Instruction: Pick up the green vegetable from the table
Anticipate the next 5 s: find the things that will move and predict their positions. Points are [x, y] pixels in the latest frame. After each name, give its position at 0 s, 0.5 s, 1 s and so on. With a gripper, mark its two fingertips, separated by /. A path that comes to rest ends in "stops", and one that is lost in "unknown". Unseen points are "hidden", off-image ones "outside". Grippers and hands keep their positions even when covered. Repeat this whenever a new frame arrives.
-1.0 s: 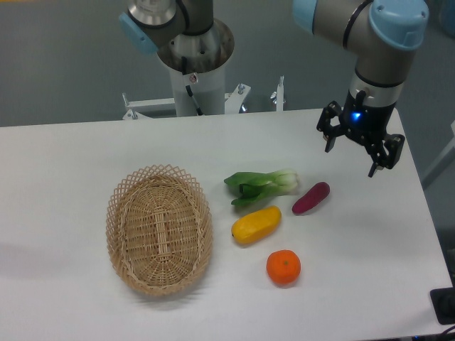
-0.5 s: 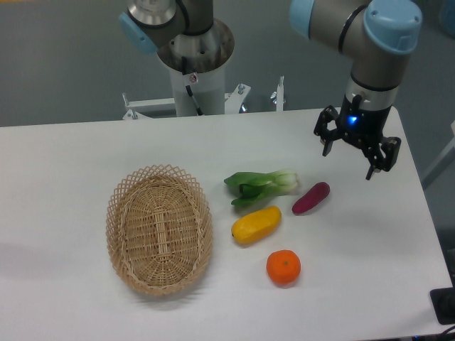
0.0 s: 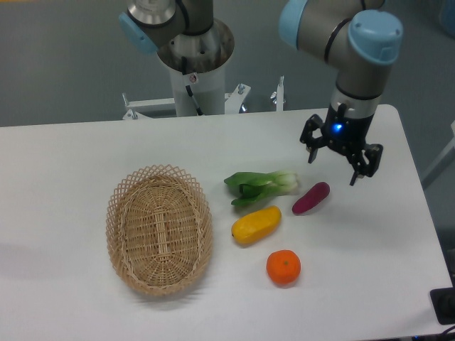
green bok choy: [261, 187] [261, 187] [261, 187] [261, 187] [260, 188] [260, 191] [271, 191] [291, 190] [311, 188] [334, 194] [348, 200]
gripper: [353, 181]/[314, 161] [320, 191]/[288, 170] [297, 186]/[272, 161] [291, 185]/[270, 160] [293, 192]/[272, 168] [288, 186]/[279, 175] [291, 182]/[285, 175] [304, 171]/[297, 164] [334, 176]/[324, 169] [360, 181]/[348, 175] [374, 190]/[363, 185]

